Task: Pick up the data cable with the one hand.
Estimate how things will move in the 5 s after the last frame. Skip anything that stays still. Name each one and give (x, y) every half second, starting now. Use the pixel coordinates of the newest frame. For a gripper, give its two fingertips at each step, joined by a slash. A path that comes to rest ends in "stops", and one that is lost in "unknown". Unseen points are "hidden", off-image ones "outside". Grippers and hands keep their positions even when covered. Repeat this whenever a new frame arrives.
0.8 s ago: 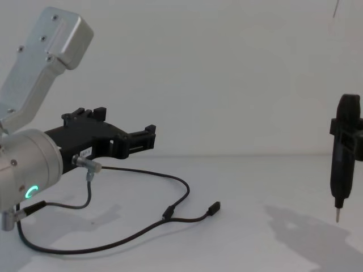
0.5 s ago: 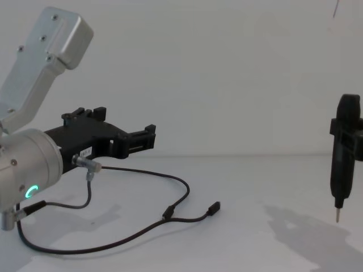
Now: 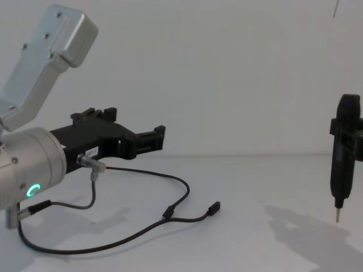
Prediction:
black data cable: (116, 206) (116, 206) (116, 206) (116, 206) (116, 206) (116, 206) (119, 206) (130, 205) (140, 203) (146, 202) (147, 202)
black test pen: (344, 153) (344, 153) (344, 153) (344, 153) (344, 153) (344, 153) (344, 153) (344, 153) (336, 142) (316, 119) (278, 88)
left gripper: (112, 114)/(162, 134) (141, 127)/(187, 149) (150, 154)/(190, 178) (158, 180)/(193, 208) (164, 199)/(193, 226) (167, 208)/(187, 228) (173, 212)/(185, 226) (187, 198)/(194, 207) (199, 186)/(204, 192) (208, 176)/(213, 183) (210, 174)/(215, 181)
right gripper: (333, 127)/(355, 124) (333, 127)/(355, 124) (333, 127)/(355, 124) (333, 127)/(355, 124) (333, 127)/(355, 124) (333, 127)/(355, 124) (333, 127)/(355, 124) (333, 127)/(355, 124) (326, 116)/(348, 114) (307, 93)/(330, 92) (270, 62)/(293, 62)

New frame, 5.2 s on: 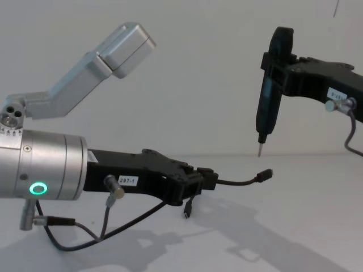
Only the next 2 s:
black test pen: (273, 87) (278, 100) (281, 109) stops
right gripper: (265, 61)/(288, 61) (269, 75)/(292, 74) (272, 83)/(294, 82) stops

